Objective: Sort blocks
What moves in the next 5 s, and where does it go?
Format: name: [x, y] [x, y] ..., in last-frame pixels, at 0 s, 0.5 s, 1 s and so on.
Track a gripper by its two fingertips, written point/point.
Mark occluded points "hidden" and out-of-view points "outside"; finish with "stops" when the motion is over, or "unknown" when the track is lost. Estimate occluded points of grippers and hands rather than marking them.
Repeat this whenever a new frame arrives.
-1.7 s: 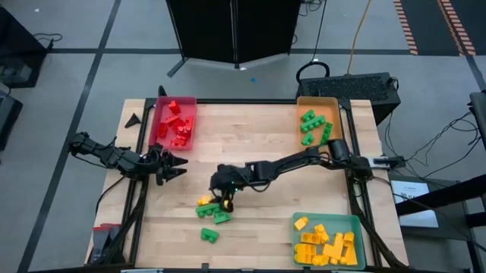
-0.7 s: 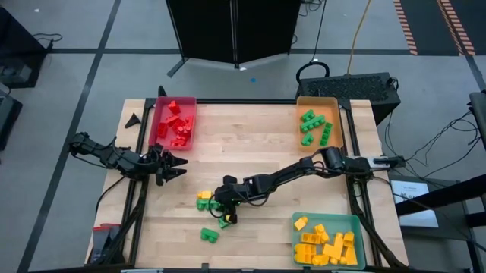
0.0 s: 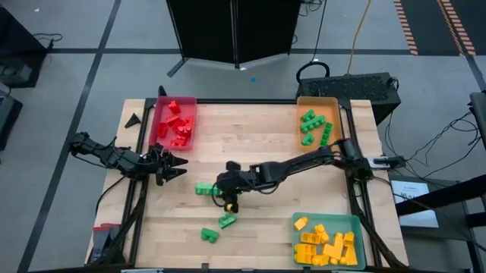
long green block: [208, 190] [262, 136] [308, 114] [310, 119] [311, 121] hidden [312, 125] stops
robot's right gripper: [216, 195]/[217, 187] [261, 139]/[265, 132] [306, 124]/[314, 122] [311, 127]/[318, 128] [305, 130]/[319, 130] [260, 114]/[270, 105] [209, 153]/[214, 137] [202, 177]/[203, 161] [198, 189]/[199, 174] [204, 195]/[205, 181] [206, 187]/[207, 182]

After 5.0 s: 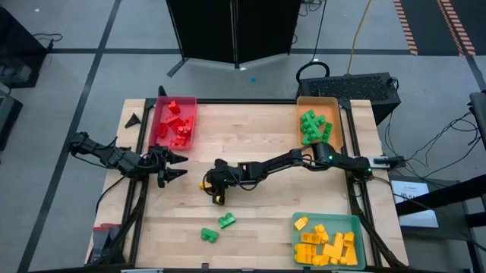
small yellow block: [206, 185] [214, 167] [259, 174] hidden hidden hidden hidden hidden hidden [335, 221] [335, 221]
robot's right gripper: [206, 187]/[207, 182] [208, 170]/[209, 165] [254, 173]/[255, 166] [308, 204]/[313, 200] [343, 231]/[348, 228] [343, 229]/[348, 226] [332, 232]/[343, 227] [300, 211]/[308, 202] [273, 201]/[279, 190] [224, 223]/[219, 211] [219, 225]/[215, 213]

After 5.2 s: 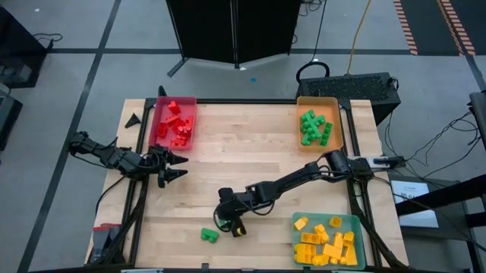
short green block: [226, 221] [232, 224] hidden hidden hidden hidden hidden hidden [307, 124] stops
robot's right gripper: [221, 226]/[217, 214] [226, 228]/[224, 215] [235, 228]/[235, 215] [237, 226]/[238, 218] [245, 194]/[247, 187] [287, 141]/[294, 137] [308, 123]/[315, 123] [296, 120]/[312, 120] [242, 145]/[250, 133] [198, 200]/[203, 182] [195, 227]/[202, 208]

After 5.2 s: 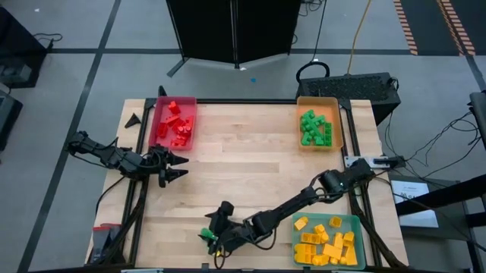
short green block: [210, 235] [210, 235] [209, 232] [209, 230] [211, 215] [224, 179] [273, 138] [303, 130] [323, 130] [328, 131] [328, 131]
robot's left gripper: [188, 162]/[188, 172] [188, 162]/[188, 173] [188, 162]/[188, 173] [188, 162]/[188, 173] [188, 162]/[188, 173] [188, 161]/[188, 172] [188, 160]/[188, 171] [186, 153]/[188, 163] [186, 152]/[188, 161] [186, 152]/[188, 161] [185, 148]/[182, 158]
robot's right gripper: [198, 232]/[205, 214] [198, 235]/[204, 217] [202, 239]/[207, 221] [208, 231]/[210, 222] [206, 226]/[209, 219] [214, 180]/[217, 172] [260, 138]/[266, 132] [312, 121]/[319, 120] [321, 122]/[329, 123] [303, 115]/[317, 114] [341, 128]/[344, 117]

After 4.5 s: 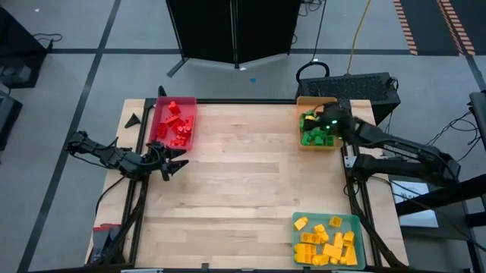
robot's left gripper: [186, 152]/[188, 161] [185, 148]/[182, 158] [171, 171]/[153, 184] [187, 147]/[184, 161] [188, 147]/[187, 159] [189, 152]/[186, 165] [189, 152]/[188, 165] [190, 162]/[186, 175] [190, 153]/[189, 168] [189, 149]/[190, 163] [189, 149]/[190, 162]
robot's right gripper: [303, 115]/[317, 114] [341, 128]/[344, 117] [360, 140]/[361, 126] [348, 140]/[349, 125] [321, 155]/[314, 141] [309, 162]/[305, 149] [305, 176]/[303, 158] [308, 185]/[303, 167] stops

